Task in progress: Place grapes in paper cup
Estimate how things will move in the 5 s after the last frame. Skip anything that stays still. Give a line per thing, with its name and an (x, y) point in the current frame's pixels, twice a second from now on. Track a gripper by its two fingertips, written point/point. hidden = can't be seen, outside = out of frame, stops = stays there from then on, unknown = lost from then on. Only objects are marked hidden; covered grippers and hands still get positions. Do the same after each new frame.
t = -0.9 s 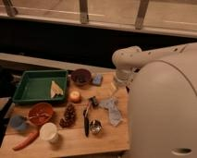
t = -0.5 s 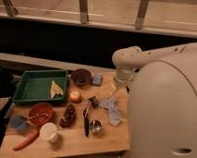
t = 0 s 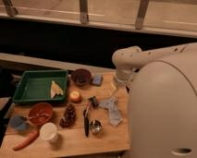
robot's right gripper: (112, 95)/(129, 86) (112, 95)/(129, 86) (112, 95)/(129, 86) (111, 95)/(127, 86) (94, 92)/(110, 83) (74, 95)/(89, 84) (74, 96)/(89, 85) (69, 111)/(84, 99) (65, 117)/(79, 106) (65, 117)/(78, 107) (70, 113)/(74, 110)

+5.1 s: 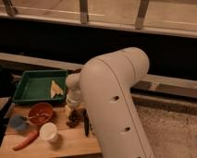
bunch of dark grapes: (73, 117) (71, 112) (70, 101) (62, 104) (55, 107) (51, 110) (46, 112) (43, 116) (45, 122) (48, 128) (50, 127)
robot's right gripper: (71, 112)/(74, 110) (71, 106)/(72, 105) (73, 97)/(73, 96) (68, 94)/(68, 93) (60, 103)/(61, 102) (59, 103)/(60, 102) (51, 106)/(52, 105) (46, 111)/(47, 110) (46, 119)/(46, 118) (52, 128)/(53, 120) (52, 131)/(55, 117)

